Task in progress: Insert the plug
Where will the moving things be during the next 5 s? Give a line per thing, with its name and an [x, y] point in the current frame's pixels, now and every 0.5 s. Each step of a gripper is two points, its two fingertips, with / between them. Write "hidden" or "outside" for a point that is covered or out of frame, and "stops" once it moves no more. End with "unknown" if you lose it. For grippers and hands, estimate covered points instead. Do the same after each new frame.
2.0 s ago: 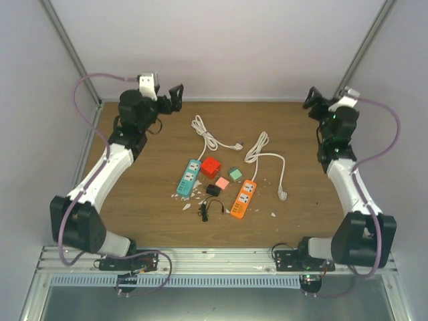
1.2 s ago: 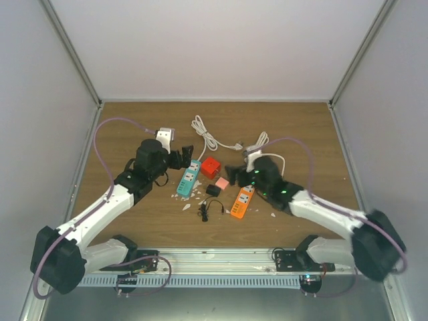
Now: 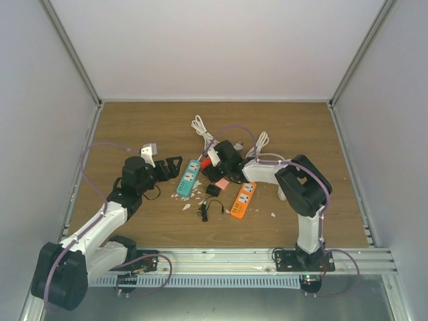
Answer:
red cube adapter: [210, 167] [212, 173] [209, 148] [207, 157] [204, 159] [201, 159] [199, 159] [198, 158] [195, 153] [192, 154] [194, 157]
pink plug cube: [222, 183] [231, 191] stops
robot's left gripper: [163, 162]/[181, 158] [172, 166]/[187, 162] [196, 153]/[207, 152] [202, 158]/[209, 156] [197, 156]/[206, 156] [196, 156]/[209, 157] [193, 159]/[207, 160] [170, 159]/[192, 157] [154, 157]/[174, 152] [157, 155]/[176, 150] [159, 155]/[178, 151]
robot's right gripper: [204, 172]/[214, 164] [205, 177]/[214, 165] [202, 155]/[210, 141] [200, 167]/[206, 152] [198, 173]/[207, 150] [194, 172]/[204, 149] [197, 170]/[202, 155] [188, 169]/[194, 155] [191, 159]/[200, 150] [187, 161]/[195, 152] [191, 163]/[198, 154]

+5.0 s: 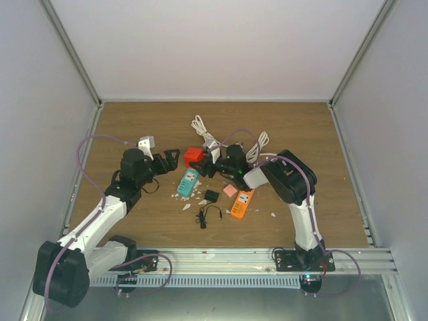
robot's left gripper: [159, 155]/[178, 151] [162, 156]/[180, 152] [185, 159]/[198, 158] [198, 153]/[198, 153] [202, 156]/[202, 156] [199, 156]/[200, 156] [191, 138]/[210, 149] [220, 165]/[225, 188] [211, 174]/[228, 192] [204, 181]/[223, 196] [197, 192]/[214, 202]
robot's right gripper: [191, 163]/[198, 154] [193, 165]/[199, 155] [192, 167]/[199, 157] [191, 167]/[198, 157] [192, 177]/[203, 161] [202, 177]/[216, 161] [211, 180]/[230, 168] [240, 163]/[263, 163] [251, 167]/[273, 170] stops

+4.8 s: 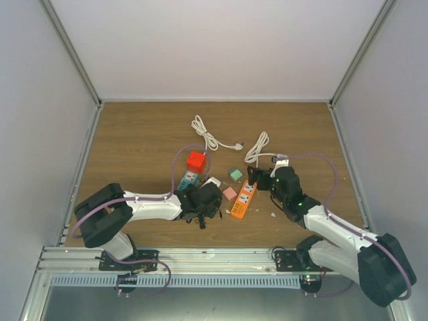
black power adapter with cable: [211, 196] [211, 196] [213, 192] [212, 186] [214, 186] [214, 185] [213, 183] [213, 183] [214, 180] [223, 181] [228, 188]
robot's left gripper: [196, 191]/[215, 203] [199, 193]/[216, 202] [202, 192]/[216, 198] [204, 184]/[217, 191] [205, 182]/[218, 192] [204, 184]/[218, 194] [200, 180]/[214, 190] [199, 182]/[214, 191] [197, 182]/[219, 197] [210, 189]/[226, 206] [203, 174]/[225, 193]
robot's right gripper: [249, 167]/[270, 169] [249, 168]/[270, 170] [246, 169]/[267, 170] [227, 179]/[240, 174] [217, 181]/[222, 180] [211, 182]/[216, 182] [208, 184]/[211, 184] [209, 184]/[211, 184] [214, 181]/[216, 181] [224, 180]/[227, 181] [229, 186]/[232, 188]

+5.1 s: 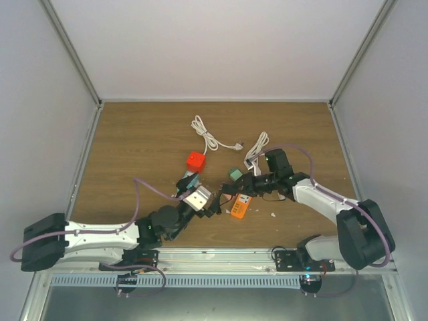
black power adapter with cable: [229, 189] [229, 193] [229, 196] [230, 193] [230, 190] [231, 187] [231, 187] [221, 184] [191, 169] [186, 174] [188, 180]
robot's left gripper: [199, 173]/[222, 192] [206, 183]/[224, 205] [218, 187]/[231, 210] [224, 187]/[235, 209] [222, 181]/[233, 197] [227, 179]/[234, 189] [229, 180]/[234, 189] [222, 179]/[226, 183] [192, 158]/[198, 162] [184, 169]/[189, 171] [187, 176]/[192, 179]
robot's right gripper: [230, 188]/[233, 189] [231, 191]/[234, 193] [230, 193]/[233, 195] [230, 186]/[233, 188] [230, 186]/[233, 189] [230, 185]/[233, 187] [231, 184]/[234, 187] [227, 181]/[236, 190] [241, 171]/[251, 178] [244, 172]/[256, 178] [244, 175]/[257, 179]

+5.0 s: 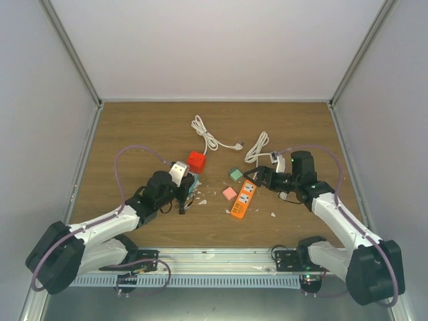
black power adapter with cable: [188, 181] [190, 181] [191, 180] [193, 175] [188, 171] stops
robot's left gripper: [187, 176]/[192, 179] [189, 176]/[195, 179] [190, 176]/[195, 178] [192, 171]/[197, 174] [187, 166]/[192, 168] [191, 168]/[196, 171] [188, 168]/[193, 170] [188, 168]/[193, 170] [190, 169]/[195, 171] [186, 169]/[191, 171] [190, 169]/[195, 171]
robot's right gripper: [244, 175]/[257, 179] [244, 177]/[257, 182] [243, 178]/[256, 183] [242, 179]/[255, 184] [241, 180]/[254, 185] stops

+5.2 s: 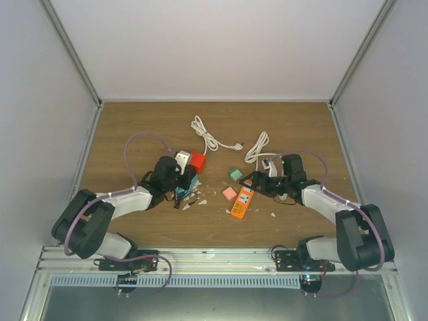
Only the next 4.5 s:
robot's left gripper: [189, 169]/[194, 171] [195, 171]/[200, 173] [185, 177]/[206, 185] [179, 156]/[202, 165] [177, 156]/[199, 165] [176, 158]/[198, 167] [175, 157]/[197, 165] [173, 157]/[193, 164] [189, 168]/[189, 168] [197, 172]/[197, 172]

